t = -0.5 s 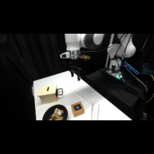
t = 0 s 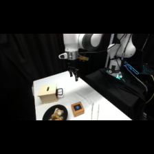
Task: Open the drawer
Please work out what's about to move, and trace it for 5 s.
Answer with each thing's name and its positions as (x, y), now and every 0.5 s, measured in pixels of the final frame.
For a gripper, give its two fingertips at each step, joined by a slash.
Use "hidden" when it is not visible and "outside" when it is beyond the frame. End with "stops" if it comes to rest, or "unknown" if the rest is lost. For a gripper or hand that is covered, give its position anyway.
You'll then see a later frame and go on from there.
wooden drawer with red front: (51, 93) (51, 93) (51, 93) (51, 93) (51, 93) (51, 93) (51, 93) (51, 93) (52, 93) (53, 93) (58, 92)
black two-finger gripper: (71, 77)/(77, 81) (68, 77)/(71, 81) (66, 78)/(65, 81) (64, 80)/(62, 83) (62, 84)/(61, 86) (61, 87)/(60, 88) (60, 90)/(60, 91) (59, 92)/(59, 92) (60, 93)/(60, 94) (63, 93)/(63, 94) (69, 93)/(68, 94)

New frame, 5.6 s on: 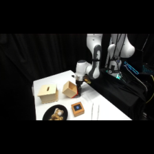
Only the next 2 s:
wooden drawer with red front: (71, 90) (76, 90) stops
black two-finger gripper: (79, 95)/(79, 95) (84, 94)/(85, 96) (84, 89)/(86, 91) (83, 83)/(87, 86) (83, 78)/(88, 82)

